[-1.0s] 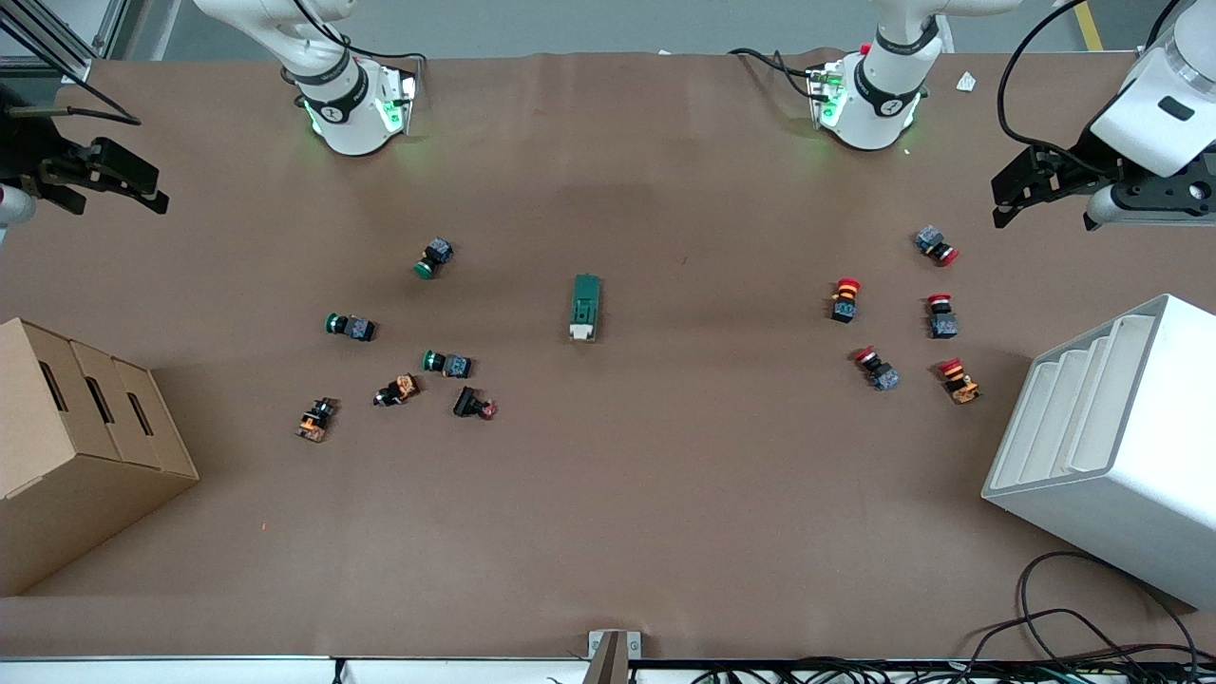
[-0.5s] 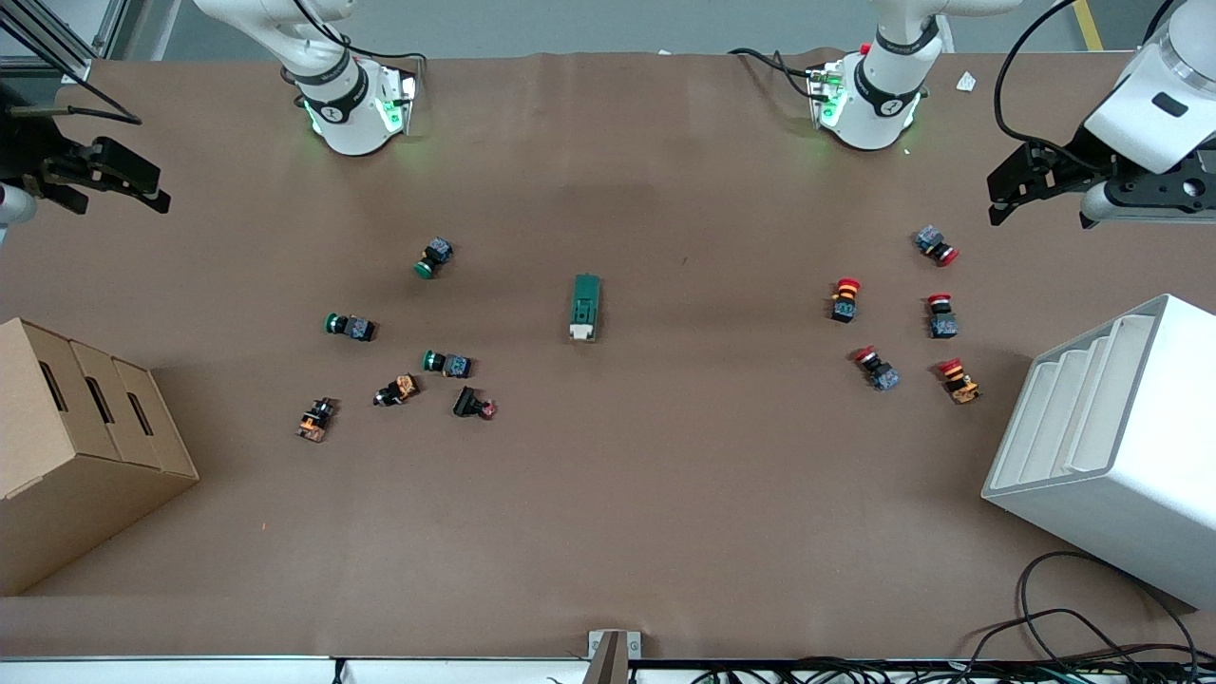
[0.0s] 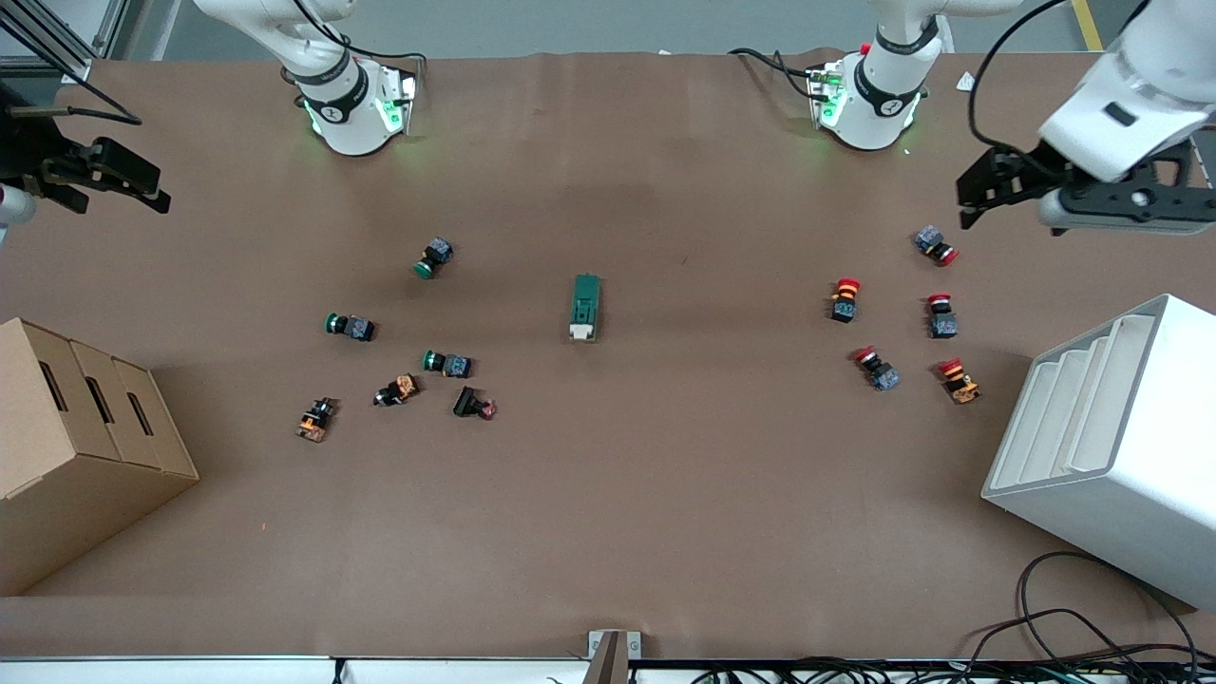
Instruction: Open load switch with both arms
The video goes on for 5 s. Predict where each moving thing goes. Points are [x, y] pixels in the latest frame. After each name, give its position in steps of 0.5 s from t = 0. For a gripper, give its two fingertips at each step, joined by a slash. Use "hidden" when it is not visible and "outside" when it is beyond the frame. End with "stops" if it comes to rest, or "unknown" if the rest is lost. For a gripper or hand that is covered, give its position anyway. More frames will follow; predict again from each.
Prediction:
robot's left gripper: [967, 223]/[1051, 228] [829, 231]/[907, 233] [638, 233]/[706, 230] [566, 240]/[621, 232] [561, 256]/[610, 249] [561, 268]/[607, 268] [566, 278]/[612, 279] stops
robot's right gripper: [90, 207]/[166, 206] [89, 207]/[165, 206] [87, 207]/[164, 206] [102, 237]/[175, 236] [194, 245]/[257, 264] [363, 274]/[410, 313] [466, 292]/[501, 339] [549, 300]/[573, 346] [560, 296]/[581, 341] [561, 293]/[581, 338] [561, 260]/[583, 305]

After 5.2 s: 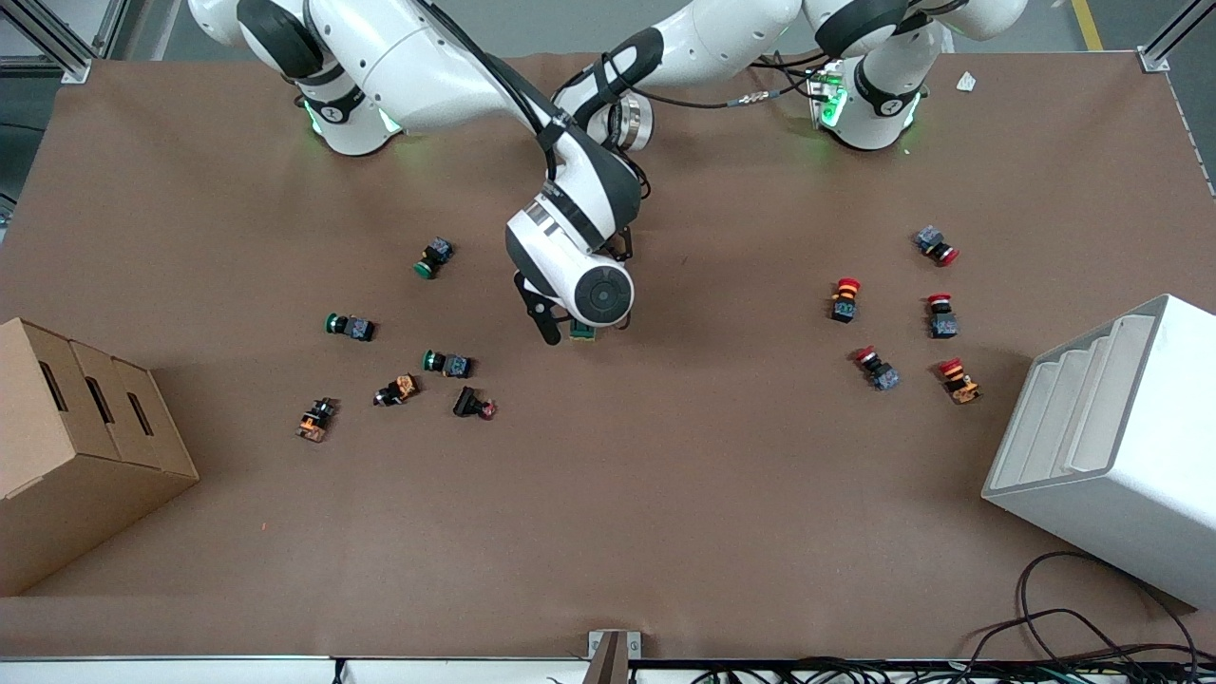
robot's left gripper: [568, 282]/[613, 283] [568, 282]/[613, 283] [568, 281]/[613, 283] [568, 281]/[613, 282] [561, 268]/[608, 264] [555, 268]/[609, 256] [630, 298]/[699, 284] [746, 283]/[826, 276] [928, 257]/[1014, 256] [991, 227]/[1074, 227] [990, 217]/[1071, 217]
robot's right gripper: [565, 251]/[588, 296] [565, 241]/[588, 285] [560, 242]/[582, 285] [531, 270]/[562, 310] [411, 318]/[462, 348] [245, 342]/[309, 355] [128, 338]/[199, 339] [91, 327]/[165, 329] [87, 329]/[161, 330] [76, 285]/[151, 285] [74, 240]/[149, 240]

